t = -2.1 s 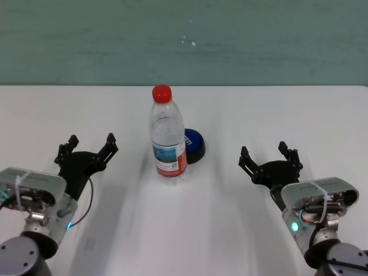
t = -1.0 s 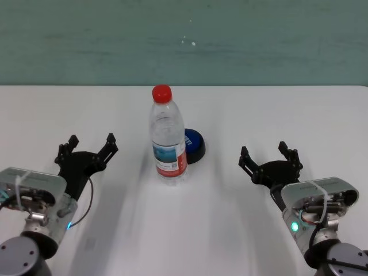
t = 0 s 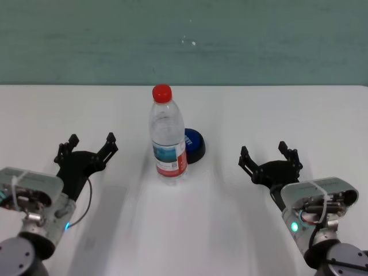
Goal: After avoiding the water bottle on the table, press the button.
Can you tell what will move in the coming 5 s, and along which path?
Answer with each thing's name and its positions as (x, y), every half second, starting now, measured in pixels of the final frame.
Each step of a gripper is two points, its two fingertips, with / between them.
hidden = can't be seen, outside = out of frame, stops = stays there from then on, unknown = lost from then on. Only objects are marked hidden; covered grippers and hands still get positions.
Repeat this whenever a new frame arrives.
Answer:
robot's left gripper: (66, 132)/(103, 137) (65, 136)/(102, 141) (60, 142)/(98, 148) (57, 147)/(96, 155) (63, 154)/(102, 165) (73, 161)/(111, 174) (81, 165)/(119, 180) (87, 166)/(125, 180) (91, 165)/(129, 179) (97, 165)/(134, 179) (103, 163)/(140, 177)

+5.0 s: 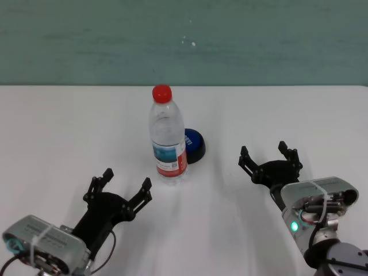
robot's left gripper: (103, 163)/(140, 177) (105, 160)/(142, 174) (107, 159)/(143, 173) (108, 158)/(145, 173) (109, 158)/(146, 172) (111, 158)/(148, 172) (114, 157)/(151, 171) (116, 154)/(152, 167) (116, 151)/(152, 164) (115, 148)/(151, 161) (114, 147)/(150, 160)

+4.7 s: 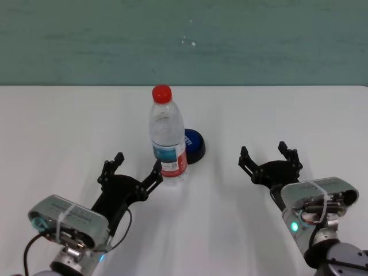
robot's left gripper: (114, 148)/(151, 161) (113, 148)/(149, 161) (106, 149)/(143, 162) (96, 150)/(134, 163) (91, 148)/(129, 161) (91, 141)/(128, 155) (87, 132)/(124, 144) (86, 124)/(123, 136) (88, 116)/(124, 128) (90, 111)/(125, 122) (92, 108)/(126, 119)

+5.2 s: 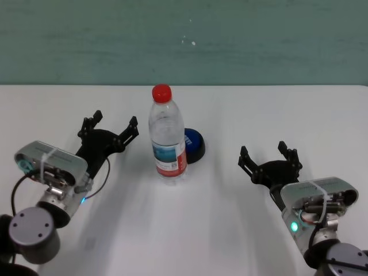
robot's left gripper: (93, 106)/(127, 118) (96, 102)/(130, 114) (99, 99)/(133, 111) (102, 98)/(135, 110) (103, 99)/(136, 110) (97, 99)/(131, 110) (80, 103)/(115, 112) (58, 109)/(95, 117) (45, 117)/(83, 124) (48, 130)/(87, 138) (61, 139)/(100, 149)

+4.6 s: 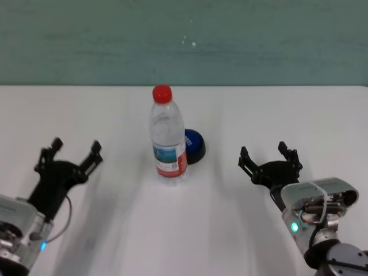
robot's left gripper: (50, 132)/(89, 140) (64, 140)/(102, 150) (73, 142)/(112, 153) stops
robot's right gripper: (242, 142)/(279, 138) (242, 142)/(279, 138) (242, 142)/(279, 138) (242, 141)/(278, 137) (242, 135)/(277, 130) (236, 126)/(270, 120) (226, 117)/(259, 110) (216, 110)/(247, 102) (204, 107)/(235, 98) (196, 107)/(225, 97) (190, 110)/(218, 101)

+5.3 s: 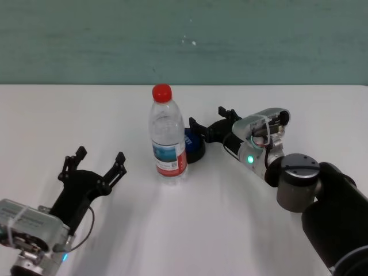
robot's right gripper: (188, 114)/(216, 105) (188, 119)/(215, 110) (188, 122)/(215, 113) (189, 121)/(217, 113) (194, 116)/(222, 108) (202, 111)/(232, 103) (211, 111)/(243, 104) (220, 116)/(254, 109) (222, 120)/(256, 113) (216, 125)/(251, 118) (211, 130)/(247, 123)

